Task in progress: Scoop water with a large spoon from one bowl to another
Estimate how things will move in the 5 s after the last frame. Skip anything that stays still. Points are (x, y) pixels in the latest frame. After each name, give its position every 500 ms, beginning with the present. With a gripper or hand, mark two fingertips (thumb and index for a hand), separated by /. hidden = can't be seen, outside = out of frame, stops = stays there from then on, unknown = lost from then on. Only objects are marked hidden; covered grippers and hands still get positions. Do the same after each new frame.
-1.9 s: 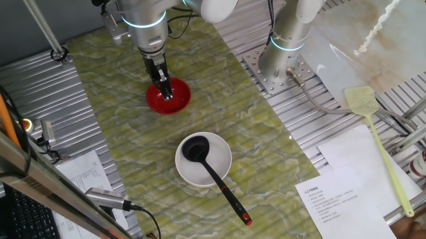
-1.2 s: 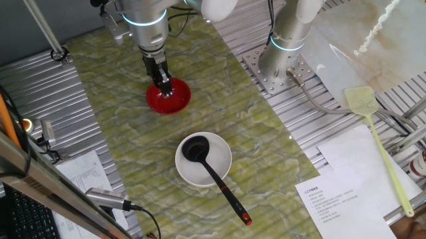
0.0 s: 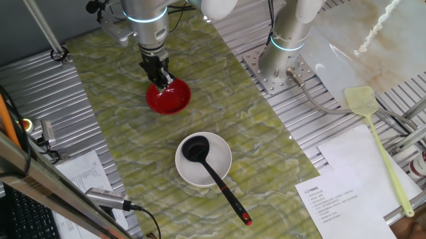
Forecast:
gripper: (161, 90)/(161, 90) (161, 90)/(161, 90) (161, 93)/(161, 93) (163, 98)/(163, 98) (165, 104)/(165, 104) (165, 113)/(165, 113) (167, 120)/(167, 120) (165, 123)/(165, 123) (167, 126)/(167, 126) stops

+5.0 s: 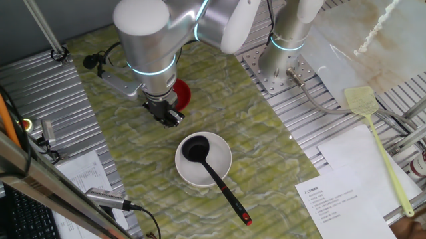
human hand: outside outside outside outside outside outside outside outside (291, 191)/(286, 181) (252, 179)/(246, 181) (228, 172)/(222, 181)
gripper: (167, 126)/(167, 126) (167, 126)/(167, 126) (167, 126)/(167, 126) (168, 128)/(168, 128) (177, 137)/(177, 137) (184, 144)/(184, 144) (184, 144)/(184, 144) (192, 148)/(185, 150) (201, 158)/(195, 160) (206, 163)/(201, 166) (206, 163)/(201, 167)

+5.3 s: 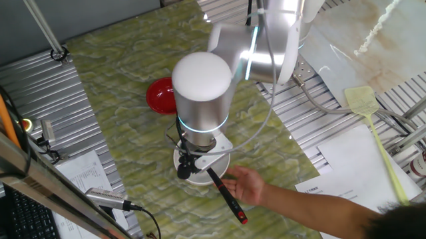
black ladle with red accents: (209, 170) (209, 170) (208, 168) (206, 167) (206, 166) (206, 165) (205, 165) (204, 164) (204, 163) stops
white bowl: (202, 158) (202, 157) (201, 157) (199, 155) (198, 154) (198, 154) (197, 153) (196, 152) (196, 151) stops
human hand: (227, 171)/(220, 181) (228, 171)/(220, 181) (227, 170)/(219, 179) (226, 169)/(218, 178) (226, 168)/(217, 177) (226, 167)/(217, 177) (226, 167)/(216, 176) (225, 166)/(215, 175) (224, 166)/(214, 174) stops
gripper: (209, 164)/(204, 168) (221, 177)/(216, 180) (220, 175)/(215, 179) (221, 178)/(216, 182) (226, 178)/(216, 185) stops

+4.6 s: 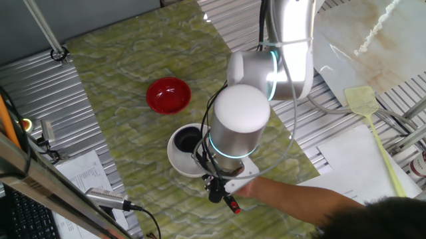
black ladle with red accents: (203, 162) (202, 160) (202, 160) (202, 159) (202, 158) (203, 157) (203, 156) (204, 157) (206, 157) (207, 155) (208, 152)
white bowl: (195, 150) (194, 149) (194, 149) (194, 148) (193, 147) (192, 147) (192, 147) (192, 146) stops
human hand: (224, 165)/(213, 173) (222, 164)/(212, 172) (222, 164)/(212, 172) (222, 163)/(210, 171) (221, 162)/(209, 170) (220, 162)/(209, 170) (220, 162)/(208, 170) (220, 161)/(206, 169) (219, 160)/(204, 168) (221, 159)/(206, 170) (229, 161)/(214, 174)
gripper: (226, 180)/(216, 187) (227, 180)/(216, 186) (227, 179)/(217, 186) (227, 178)/(217, 185) (224, 181)/(218, 185) (224, 179)/(218, 182) (224, 178)/(219, 182) (225, 178)/(220, 181) (227, 177)/(221, 181) (227, 173)/(222, 177) (228, 166)/(223, 169)

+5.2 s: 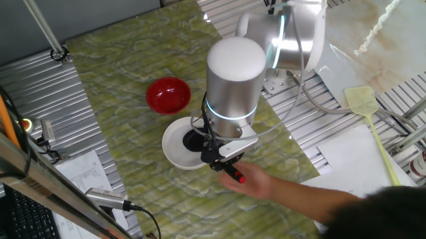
black ladle with red accents: (209, 151) (212, 150) (214, 148) stops
human hand: (232, 163)/(219, 175) (311, 191)/(308, 189) (341, 199)/(341, 190) (344, 190)/(345, 181) (350, 178)/(353, 169) (353, 173)/(357, 164) stops
gripper: (229, 166)/(223, 169) (233, 163)/(227, 166) (233, 158)/(227, 161) (234, 155)/(228, 159) (234, 151)/(228, 154) stops

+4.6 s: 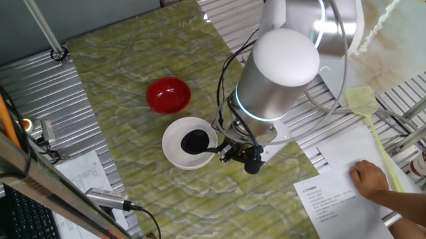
black ladle with red accents: (214, 147) (213, 145) (211, 143) (209, 141) (209, 141) (210, 141) (210, 141) (209, 139) (207, 136) (202, 129) (197, 123)
gripper: (233, 152)/(228, 156) (231, 148)/(226, 153) (229, 142)/(224, 147) (228, 143)/(223, 148) (228, 143)/(223, 147) (228, 142)/(223, 146) (228, 143)/(223, 148) (228, 143)/(222, 147) (225, 138)/(220, 143) (220, 130)/(215, 135) (213, 122)/(208, 127)

